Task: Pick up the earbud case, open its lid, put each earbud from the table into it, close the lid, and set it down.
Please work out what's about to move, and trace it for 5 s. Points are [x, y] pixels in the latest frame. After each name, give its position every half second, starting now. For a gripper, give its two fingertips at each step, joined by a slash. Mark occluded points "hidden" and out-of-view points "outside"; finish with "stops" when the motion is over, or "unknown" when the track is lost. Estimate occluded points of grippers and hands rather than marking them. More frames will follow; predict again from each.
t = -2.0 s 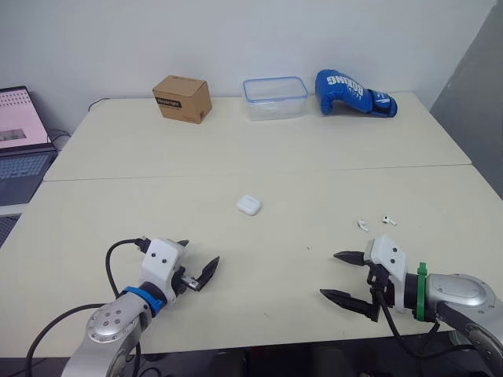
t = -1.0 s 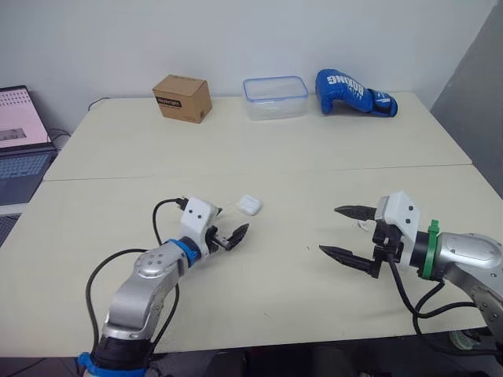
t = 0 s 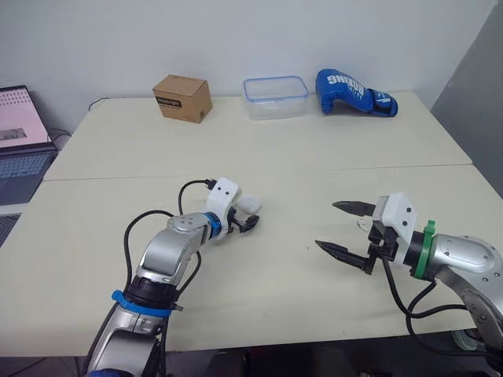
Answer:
white earbud case: [249, 205] [249, 205] [248, 205] [243, 203] [253, 185] [275, 186] [286, 191] [288, 193] [290, 194] [292, 195] [289, 201]
left gripper: [238, 200]/[259, 217] [241, 197]/[261, 212] [241, 199]/[259, 211] [237, 195]/[254, 210] [249, 171]/[260, 199] [276, 170]/[279, 202] [287, 174]/[287, 208] [286, 177]/[287, 212] [274, 185]/[275, 224] [262, 192]/[263, 236] [262, 198]/[265, 236]
right gripper: [332, 204]/[315, 240] [331, 202]/[314, 237] [333, 205]/[315, 239] [331, 201]/[314, 232] [316, 191]/[303, 209] [299, 195]/[291, 202] [289, 198]/[281, 206] [290, 199]/[283, 205] [292, 199]/[286, 206] [294, 200]/[289, 206] [292, 203]/[288, 211]

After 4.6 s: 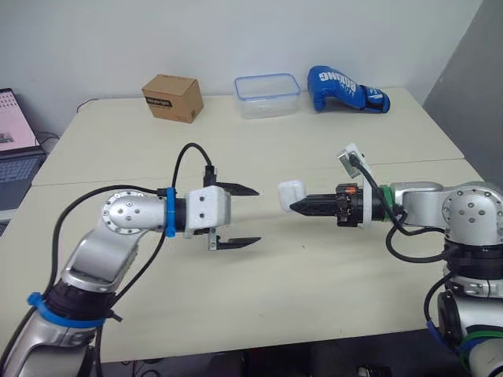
white earbud case: [292, 196] [288, 203] [284, 210] [280, 218] [279, 216] [278, 215] [277, 214] stops
left gripper: [259, 194]/[261, 238] [263, 199]/[265, 236] [267, 203]/[270, 234] [270, 208]/[274, 232] [270, 208]/[275, 228] [270, 208]/[275, 224] [270, 207]/[276, 221] [270, 207]/[275, 219] [270, 206]/[275, 218] [270, 208]/[275, 219] [269, 211]/[274, 223]
right gripper: [295, 200]/[289, 207] [292, 204]/[287, 213] [289, 207]/[286, 219] [286, 210]/[284, 225] [285, 210]/[283, 224] [285, 210]/[282, 224] [285, 209]/[281, 223] [286, 205]/[281, 223] [287, 201]/[281, 224] [285, 198]/[278, 222] [281, 196]/[272, 218]

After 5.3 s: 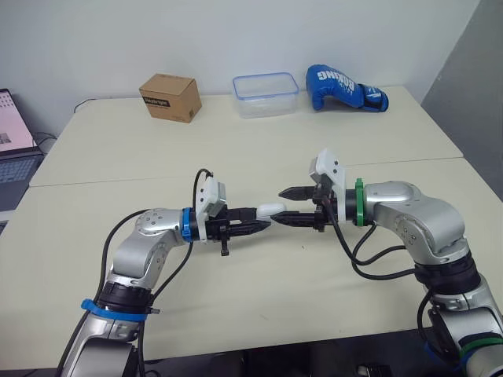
white earbud: hidden hidden [357, 221] [357, 221] [357, 221] [358, 221] hidden hidden [365, 245] [362, 239] [364, 239]
right gripper: [278, 195]/[270, 217] [308, 192]/[299, 213] [337, 190]/[328, 208] [358, 200]/[348, 218] [358, 210]/[347, 227] [357, 213]/[348, 227] [355, 218]/[350, 226] [360, 225]/[358, 232] [351, 247]/[352, 256] [356, 236]/[358, 245] [358, 231]/[362, 251]

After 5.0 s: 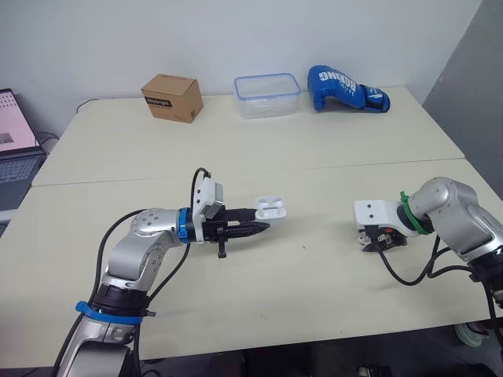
white earbud case: [270, 210] [271, 210] [271, 210] [272, 210] [272, 209] [272, 210] [272, 210] [272, 210] [271, 206] [271, 201] [275, 199]
white earbud: [364, 239] hidden hidden hidden hidden hidden hidden hidden hidden [307, 219] [281, 192]
left gripper: [266, 214]/[270, 225] [266, 213]/[271, 225] [266, 213]/[271, 225] [267, 213]/[272, 225] [267, 212]/[272, 224] [267, 213]/[272, 225] [267, 213]/[272, 225] [267, 213]/[272, 225] [267, 209]/[272, 220] [267, 203]/[272, 213] [270, 201]/[275, 211]
right gripper: [358, 231]/[362, 251] [361, 232]/[365, 252] [361, 235]/[364, 246] [362, 236]/[363, 243] [362, 236]/[363, 243] [362, 231]/[365, 247] [361, 231]/[364, 247] [366, 235]/[368, 246] [348, 234]/[349, 242] [305, 214]/[302, 223] [281, 186]/[275, 194]

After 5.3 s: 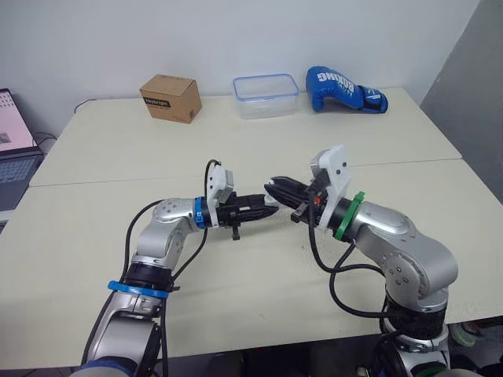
white earbud case: [278, 196] [279, 193] [280, 190] [280, 189] [277, 194] [274, 199] [272, 204] stops
white earbud: [270, 185] [271, 186] [273, 187] [273, 190] [270, 195] [268, 201] [266, 205] stops
white earbud: hidden hidden hidden hidden hidden hidden [384, 216] [384, 216] [384, 216] hidden [371, 222]
left gripper: [273, 199]/[279, 208] [274, 196]/[279, 206] [275, 194]/[280, 203] [275, 193]/[279, 202] [272, 197]/[277, 207] [269, 202]/[274, 213] [267, 206]/[272, 217] stops
right gripper: [270, 178]/[264, 185] [272, 179]/[260, 188] [274, 179]/[256, 192] [282, 180]/[261, 195] [319, 186]/[302, 202] [356, 192]/[343, 209] [385, 198]/[375, 215] [383, 203]/[373, 220] [381, 208]/[372, 222] [377, 214]/[374, 221] [361, 222]/[362, 231]

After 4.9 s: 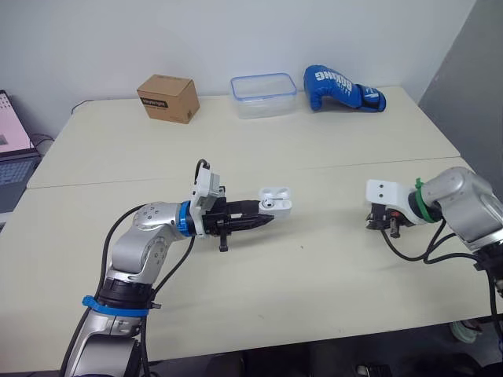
white earbud: [371, 222] hidden hidden hidden hidden hidden hidden hidden [322, 214] [306, 171] [288, 179]
right gripper: [366, 219]/[366, 228] [352, 227]/[353, 239] [353, 223]/[356, 243] [354, 225]/[359, 243] [354, 225]/[360, 242] [354, 227]/[359, 241] [355, 229]/[359, 239] [350, 227]/[352, 235] [323, 210]/[319, 220] [307, 167]/[299, 175] [288, 174]/[281, 184]

